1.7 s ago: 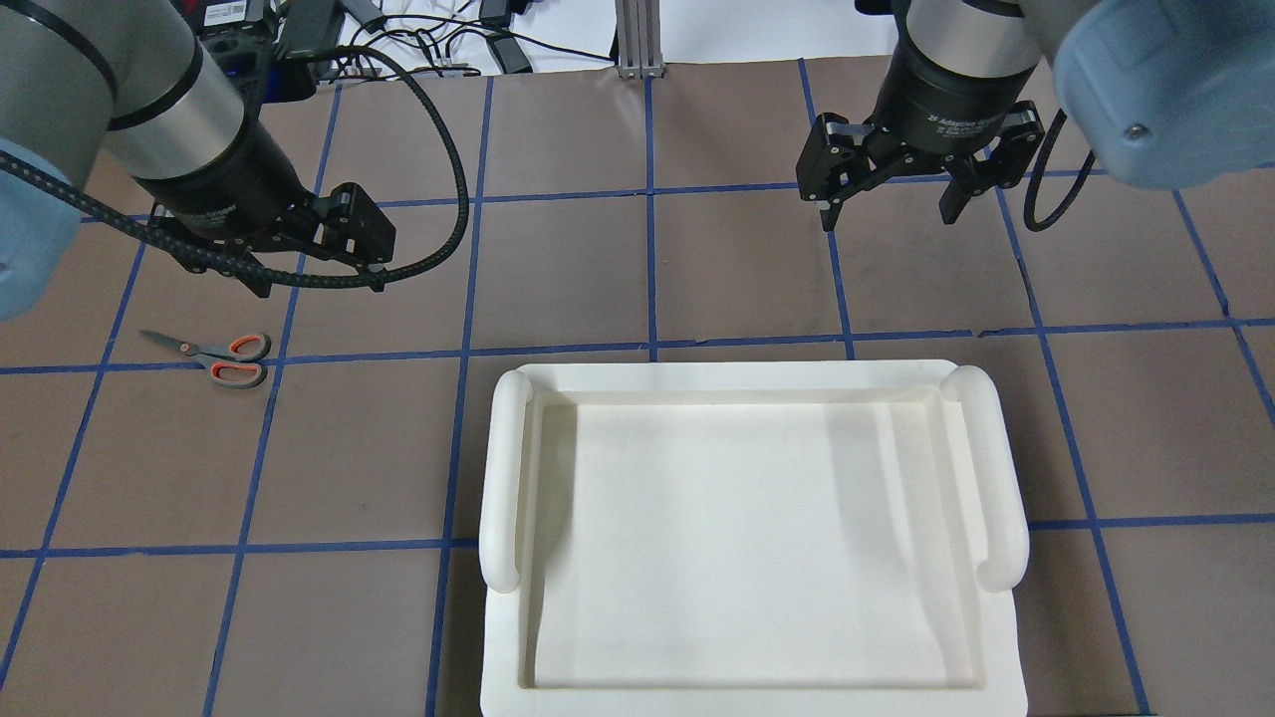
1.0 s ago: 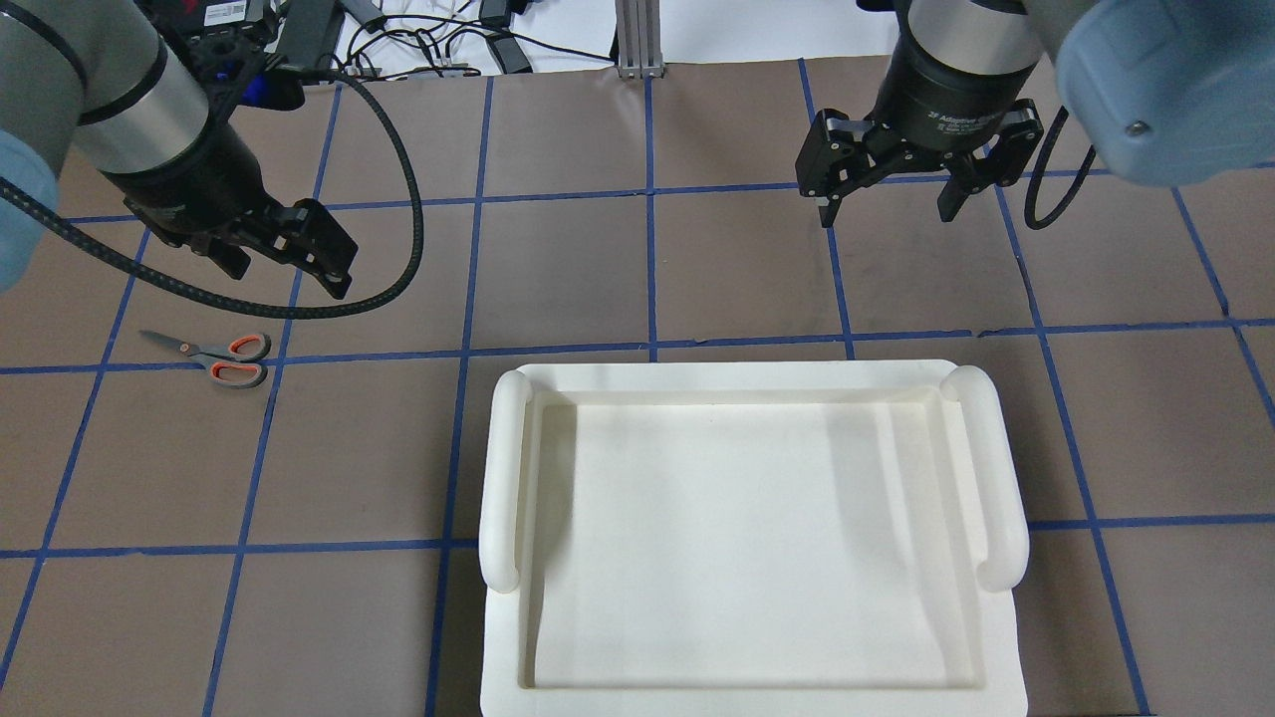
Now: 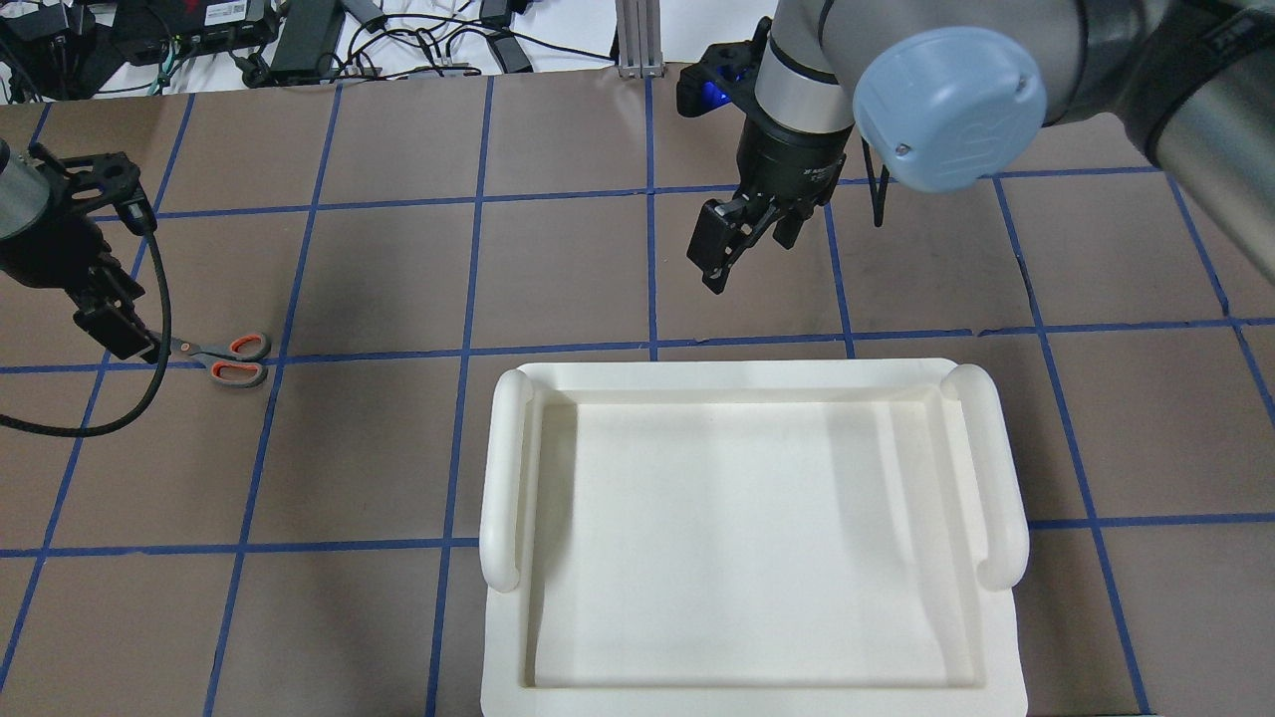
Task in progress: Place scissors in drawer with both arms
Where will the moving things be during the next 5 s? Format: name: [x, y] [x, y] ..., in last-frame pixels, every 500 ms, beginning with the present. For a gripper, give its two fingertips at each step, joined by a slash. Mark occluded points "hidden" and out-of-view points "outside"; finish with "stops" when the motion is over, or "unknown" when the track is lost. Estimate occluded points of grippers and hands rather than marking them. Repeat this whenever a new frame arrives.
orange-handled scissors: [215, 356] [215, 356] [215, 356] [215, 356] [215, 356] [215, 356] [214, 355] [210, 353] [203, 339] [192, 318] [188, 296]
wooden drawer with white handle: hidden hidden hidden hidden hidden hidden hidden [713, 396] [714, 374] [713, 353] [711, 338]
robot's left gripper: [141, 302]/[166, 357] [149, 312]/[139, 374] [188, 314]/[159, 375] [207, 323]/[178, 379] [215, 330]/[189, 384] [221, 338]/[195, 388] [218, 353]/[205, 380] [211, 348]/[199, 371] [203, 331]/[191, 355] [195, 308]/[185, 333] [184, 289]/[173, 315]
robot's right gripper: [715, 284]/[780, 244] [709, 318]/[728, 262] [712, 356]/[707, 302] [728, 375]/[716, 326] [731, 385]/[718, 337] [732, 390]/[719, 346] [728, 366]/[718, 331] [727, 325]/[719, 296] [729, 292]/[721, 264] [729, 274]/[720, 248] [725, 259]/[716, 234]

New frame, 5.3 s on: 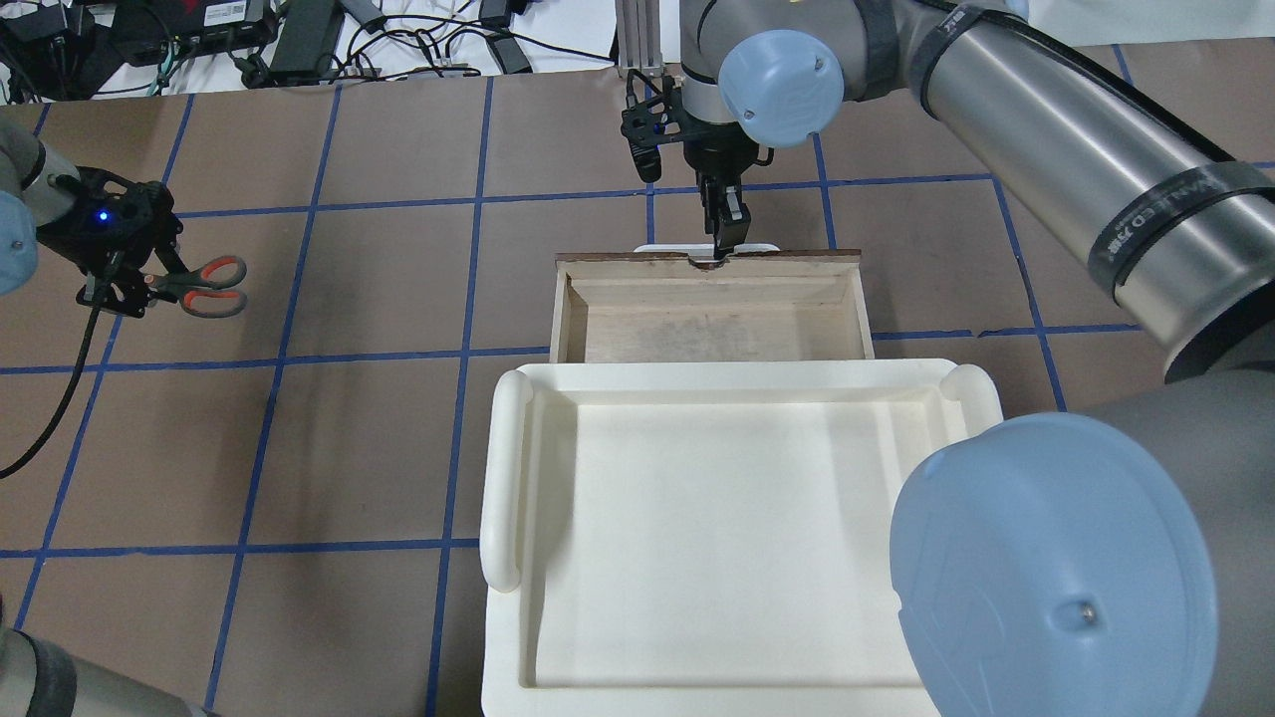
orange-handled scissors: [189, 285] [226, 270] [264, 256] [326, 246] [438, 240] [556, 271] [633, 299] [680, 327] [707, 344] [718, 352] [725, 360]
robot's left gripper: [188, 279]/[177, 305] [213, 263]/[202, 291] [260, 249]/[250, 278] [319, 239]/[311, 269] [434, 234]/[431, 264] [543, 265]/[545, 296] [616, 296]/[621, 326] [664, 325]/[671, 355] [681, 345]/[688, 373] [695, 358]/[703, 386] [697, 349]/[711, 402]
robot's right gripper: [725, 254]/[717, 230] [726, 249]/[718, 221] [727, 230]/[717, 171] [750, 185]/[753, 110] [846, 191]/[887, 112] [903, 220]/[989, 160] [922, 215]/[1034, 178] [887, 216]/[1007, 203] stops

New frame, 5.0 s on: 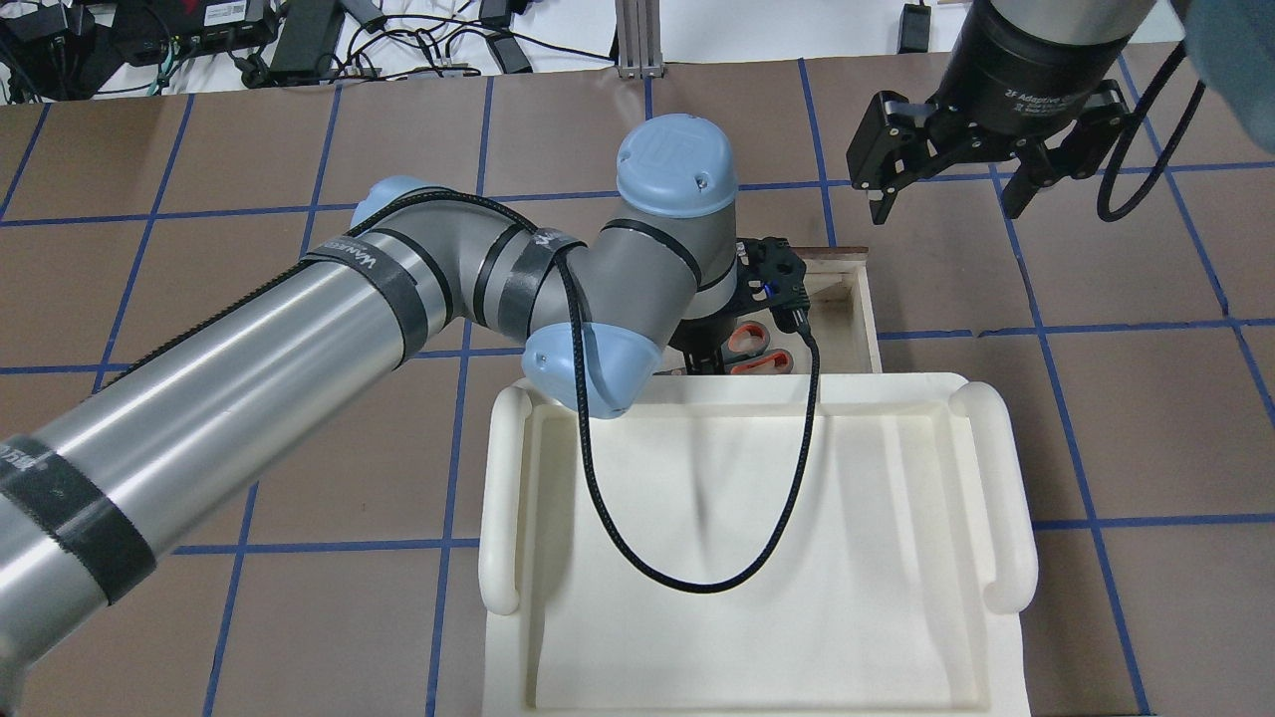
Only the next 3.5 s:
robot's left gripper: [698, 351]/[711, 402] [694, 292]/[709, 356] [590, 196]/[612, 257] [436, 144]/[482, 194] [353, 162]/[433, 191] [303, 216]/[401, 219] [294, 249]/[393, 240] [292, 249]/[392, 238]

